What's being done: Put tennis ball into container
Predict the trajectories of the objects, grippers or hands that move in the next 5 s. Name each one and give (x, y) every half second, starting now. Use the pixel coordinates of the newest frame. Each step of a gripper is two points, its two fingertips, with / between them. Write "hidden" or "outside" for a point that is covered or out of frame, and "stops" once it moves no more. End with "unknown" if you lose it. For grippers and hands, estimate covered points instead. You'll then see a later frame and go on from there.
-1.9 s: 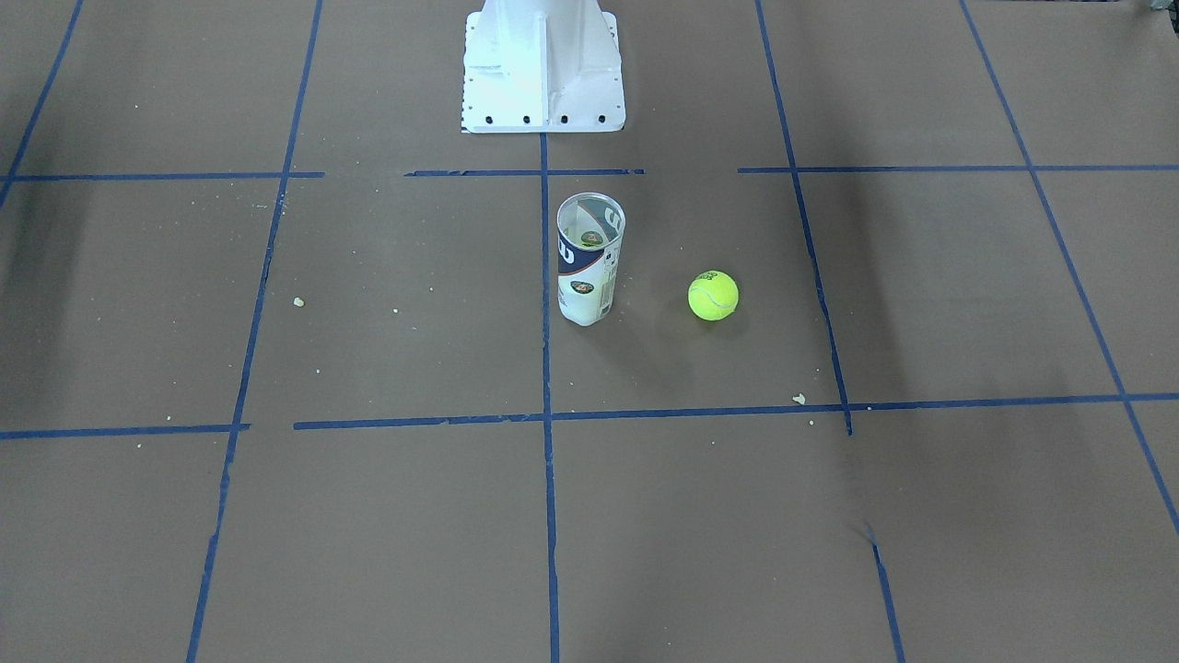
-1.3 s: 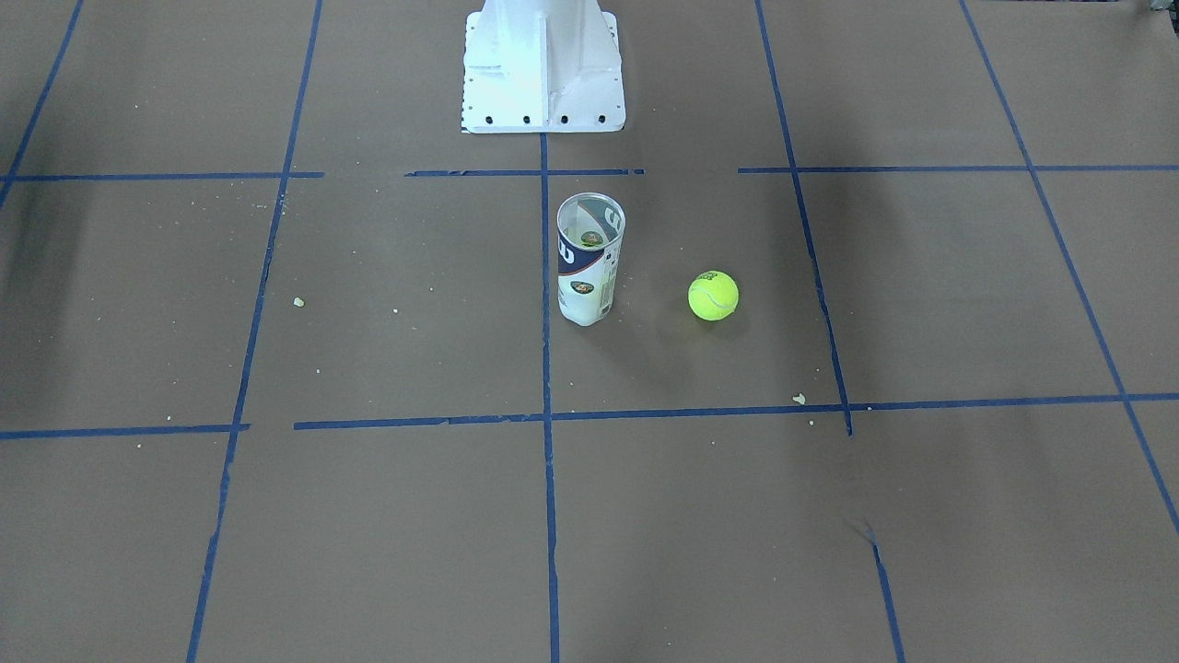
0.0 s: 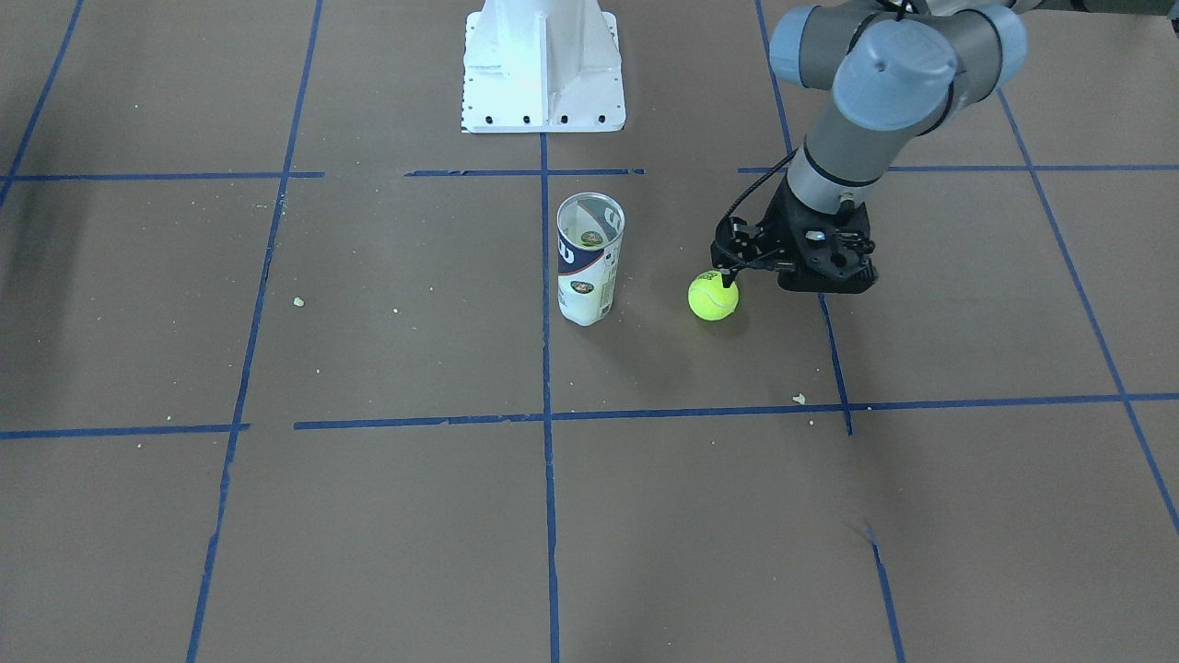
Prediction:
yellow tennis ball: (713, 296) (713, 296) (713, 296) (713, 296) (713, 296) (713, 296) (713, 296) (713, 296) (717, 301) (726, 298) (739, 264)
robot's left gripper: (783, 290)/(714, 286) (764, 296)/(698, 292) (766, 302)/(701, 299) (761, 299)/(698, 296) (743, 294)/(682, 290) (736, 293)/(676, 288) (741, 301)/(681, 296) (752, 315)/(691, 311) (752, 317)/(692, 312) (742, 317)/(700, 314) (774, 287)/(726, 284)

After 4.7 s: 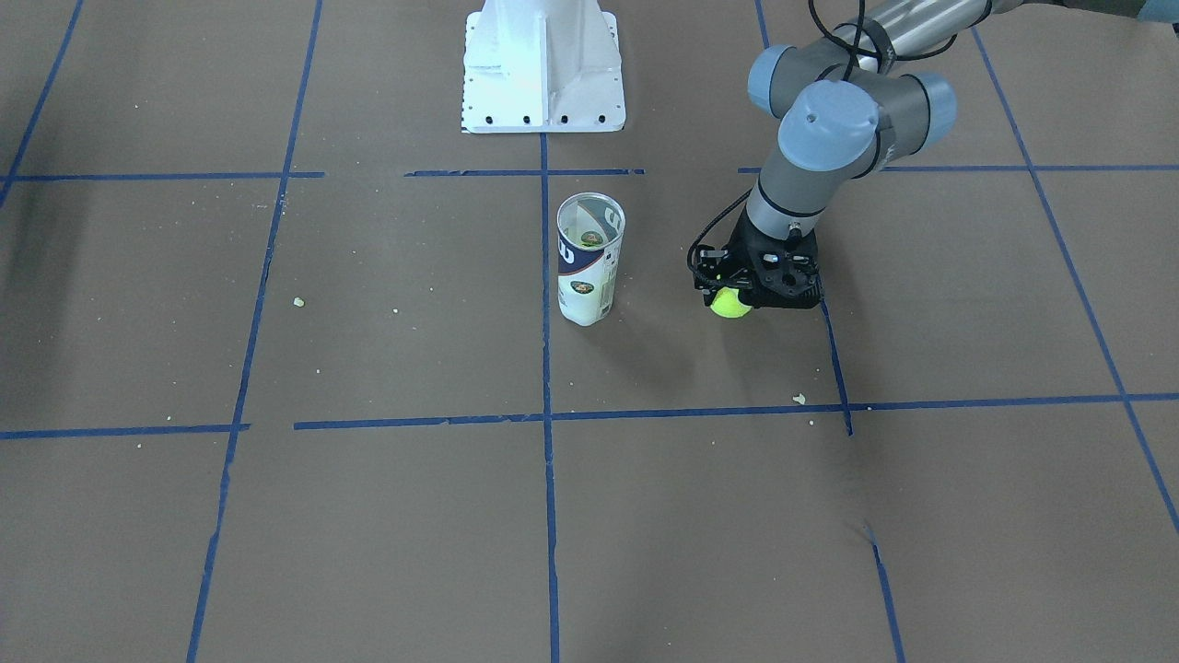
yellow tennis ball: (731, 295) (745, 241) (749, 194) (681, 201) (625, 206) (610, 204) (597, 203) (594, 214) (592, 225) (589, 234) (589, 234)
robot's left gripper: (751, 310)/(707, 308) (800, 268)/(748, 267) (775, 207)/(718, 206) (685, 216)/(630, 214) (643, 221)/(590, 218) (623, 217)/(571, 212) (620, 221)/(566, 214) (633, 214)/(555, 202) (671, 201)/(595, 188) (838, 261)/(759, 254) (1160, 312)/(1072, 308)

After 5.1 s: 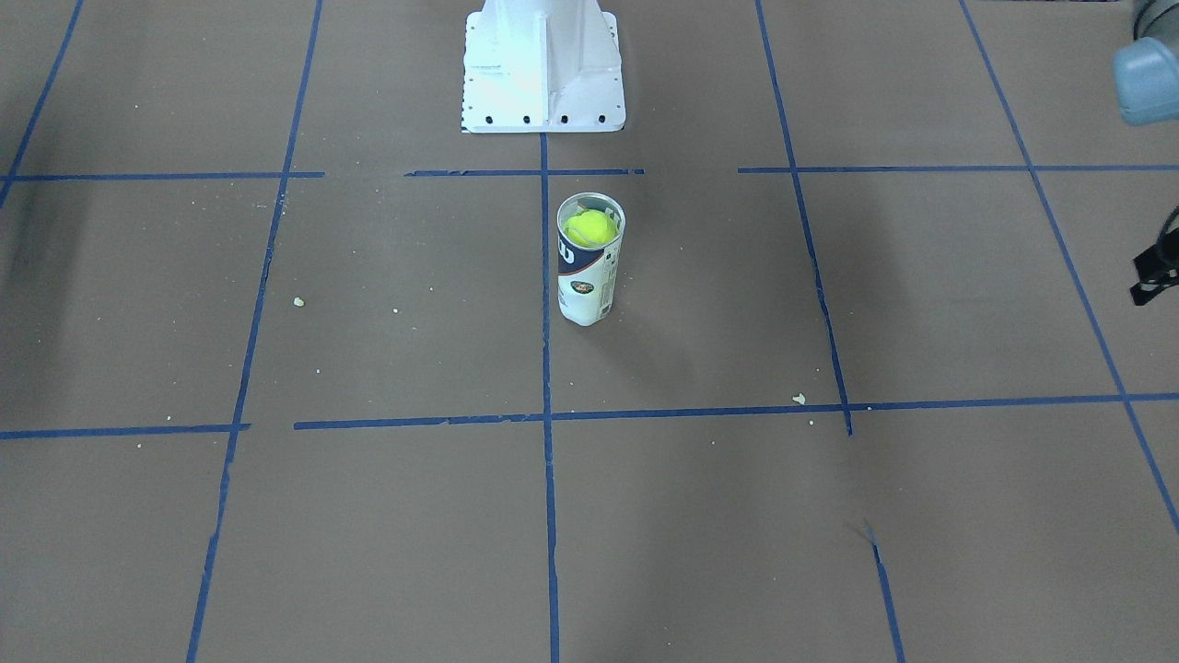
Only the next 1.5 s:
robot's left gripper: outside/(1135, 302) outside outside outside

